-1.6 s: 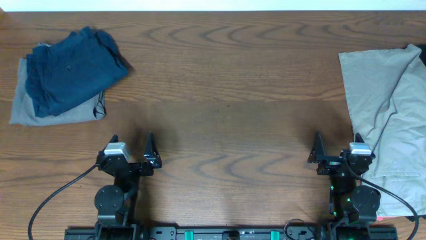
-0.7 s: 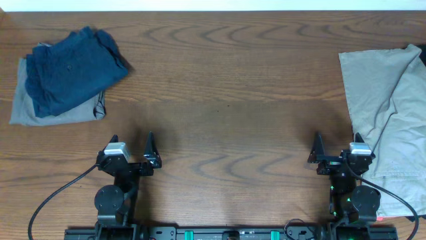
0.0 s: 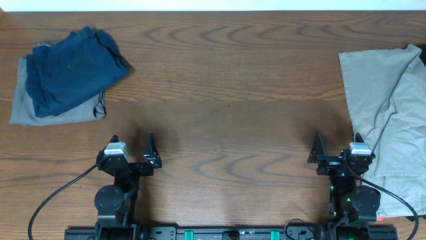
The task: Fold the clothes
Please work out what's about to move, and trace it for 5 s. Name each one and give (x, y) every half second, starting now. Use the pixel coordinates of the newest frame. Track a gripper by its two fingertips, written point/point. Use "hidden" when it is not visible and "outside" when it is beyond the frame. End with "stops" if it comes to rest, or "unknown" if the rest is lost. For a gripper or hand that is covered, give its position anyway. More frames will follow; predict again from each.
khaki shorts: (398, 130) (398, 130) (398, 130) (398, 130) (398, 130) (398, 130) (398, 130) (398, 130) (391, 127) (373, 122) (348, 117)
red garment: (396, 203) (396, 203) (396, 203) (396, 203) (396, 203) (396, 203) hidden hidden hidden (365, 181) (340, 169)
black garment: (416, 133) (416, 133) (416, 133) (416, 133) (416, 133) (416, 133) (416, 133) (416, 133) (411, 132) (398, 129) (383, 127)
robot's left gripper: (117, 135)/(150, 134) (117, 135)/(150, 134) (118, 135)/(150, 134) (123, 131)/(155, 129) (124, 123)/(156, 119) (124, 127)/(156, 123) stops
robot's right gripper: (318, 132)/(355, 134) (318, 132)/(355, 134) (316, 132)/(354, 133) (317, 133)/(353, 136) (323, 126)/(360, 131) (331, 135)/(365, 143) (346, 142)/(368, 148) (363, 145)/(363, 145) (365, 97)/(365, 97) (320, 81)/(320, 81) (264, 68)/(267, 67)

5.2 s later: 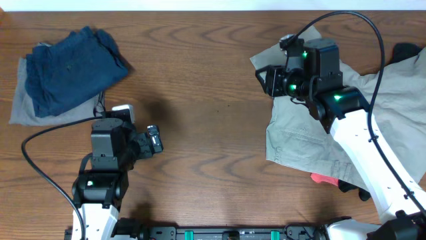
khaki shorts: (342, 115) (342, 115) (342, 115) (342, 115) (342, 115) (342, 115) (340, 114) (334, 111) (271, 107) (230, 100) (228, 101)
red garment: (337, 168) (337, 168) (337, 168) (337, 168) (337, 168) (337, 168) (333, 166) (321, 157) (334, 149) (330, 149) (330, 149)
black garment: (381, 127) (381, 127) (381, 127) (381, 127) (381, 127) (381, 127) (380, 127) (373, 127) (357, 128) (354, 129) (354, 129)
robot's left gripper: (126, 129)/(157, 124) (152, 125)/(177, 118) (212, 139)/(235, 140) (246, 150)/(267, 149) (271, 160)/(287, 157) (274, 158)/(284, 157) (279, 161)/(280, 161) (260, 118)/(260, 118) (168, 70)/(168, 70) (126, 84)/(138, 72) (161, 134)/(178, 116)
robot's right gripper: (259, 74)/(273, 74) (309, 100)/(342, 110) (337, 117)/(371, 133) (341, 121)/(375, 138) (341, 121)/(375, 138) (341, 121)/(375, 138) (341, 121)/(375, 138) (344, 120)/(378, 138) (346, 119)/(381, 137) (348, 117)/(382, 135) (356, 107)/(358, 107)

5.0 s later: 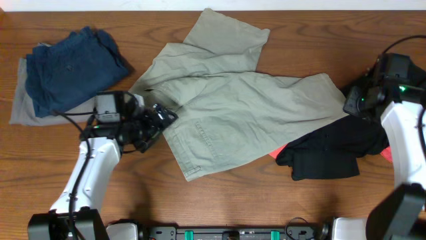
khaki shorts: (228, 101) (228, 101) (245, 106) (271, 114) (280, 117) (280, 117) (280, 117) (277, 116) (266, 109) (255, 101) (252, 100)
red garment: (330, 149) (330, 149) (334, 156) (342, 169) (346, 175) (346, 175) (346, 175) (345, 174) (341, 170) (338, 167) (337, 166)
black garment: (354, 129) (355, 130) (368, 143) (383, 170) (387, 175) (386, 169) (385, 169) (385, 171) (384, 173) stops
robot's left gripper: (161, 134)/(178, 116) (176, 143)/(199, 131) (192, 152)/(216, 143) (197, 155)/(222, 147) (203, 155)/(227, 147) (189, 119)/(211, 112) (157, 73)/(162, 70) (167, 105)/(186, 93) (180, 110)/(199, 100) (166, 48)/(172, 44) (157, 125)/(179, 108)
robot's right gripper: (356, 107)/(358, 107) (350, 107)/(351, 107) (370, 121)/(376, 125) (405, 152)/(412, 160) (399, 136)/(411, 149) (381, 107)/(396, 120) (360, 108)/(376, 119) (348, 106)/(366, 116) (348, 109)/(366, 119) (347, 110)/(366, 120) (338, 116)/(369, 134)

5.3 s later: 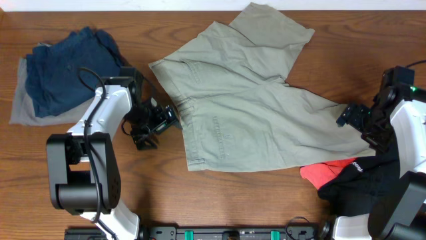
khaki shorts: (251, 100) (251, 100) (251, 100) (251, 100) (248, 101) (226, 106) (211, 108) (209, 105) (207, 98) stops
robot's left gripper: (162, 146)/(185, 129) (175, 170)/(200, 152) (179, 175)/(201, 151) (194, 175)/(206, 159) (193, 165)/(195, 163) (155, 160)/(156, 159) (142, 170)/(142, 169) (141, 156)/(141, 156) stops
robot's right gripper: (341, 125)/(371, 146) (342, 126)/(372, 147) (342, 126)/(372, 147) (342, 126)/(372, 147) (341, 126)/(371, 147) (301, 136)/(329, 152) (280, 155)/(302, 165) (278, 125)/(296, 134) (275, 140)/(297, 152) (269, 157)/(292, 172) (280, 156)/(297, 173)

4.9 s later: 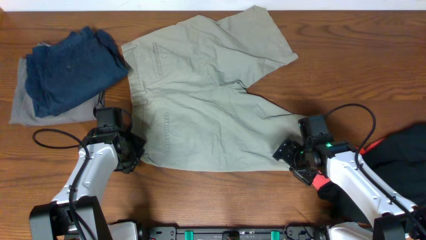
khaki shorts: (207, 99) (210, 103) (212, 107) (216, 111) (232, 99) (222, 95) (217, 96) stops
robot's left gripper: (141, 153)/(141, 153) (145, 162)/(145, 161) (145, 154)/(145, 153) (153, 177)/(153, 177) (148, 145)/(148, 145) (139, 123)/(140, 122) (136, 126)/(143, 113) (118, 130)/(131, 106) (137, 150)/(156, 125) (143, 151)/(160, 128) (160, 135)/(161, 134)
robot's right gripper: (276, 156)/(296, 174) (298, 163)/(298, 163) (318, 139)/(318, 139) (354, 125)/(354, 125) (338, 54)/(338, 54) (293, 29)/(293, 29) (267, 33)/(273, 33) (266, 49)/(275, 49) (269, 81)/(279, 80) (274, 93)/(282, 93) (278, 79)/(284, 79)

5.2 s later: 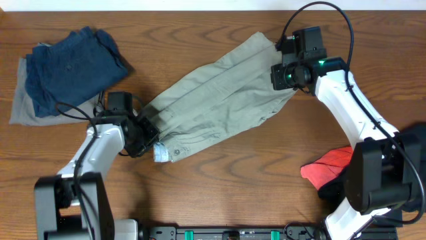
khaki shorts: (218, 99) (214, 109) (198, 119) (196, 119) (198, 118) (204, 118) (211, 119) (211, 118) (210, 118) (217, 122) (225, 127)
robot's left gripper: (159, 140)/(159, 140) (148, 131)/(149, 130) (138, 106)/(139, 106) (137, 104)/(137, 104) (137, 102)/(138, 102) (177, 90)/(178, 90) (234, 96)/(241, 95) (198, 48)/(210, 44) (179, 66)/(191, 61) (180, 121)/(192, 115) (180, 138)/(196, 130)
robot's right gripper: (272, 77)/(275, 77) (234, 101)/(236, 101) (190, 139)/(191, 138) (234, 95)/(236, 94) (262, 104)/(263, 103) (252, 109)/(254, 109) (240, 116)/(244, 115) (267, 97)/(278, 96) (233, 98)/(243, 96) (232, 143)/(243, 139) (253, 100)/(268, 96)

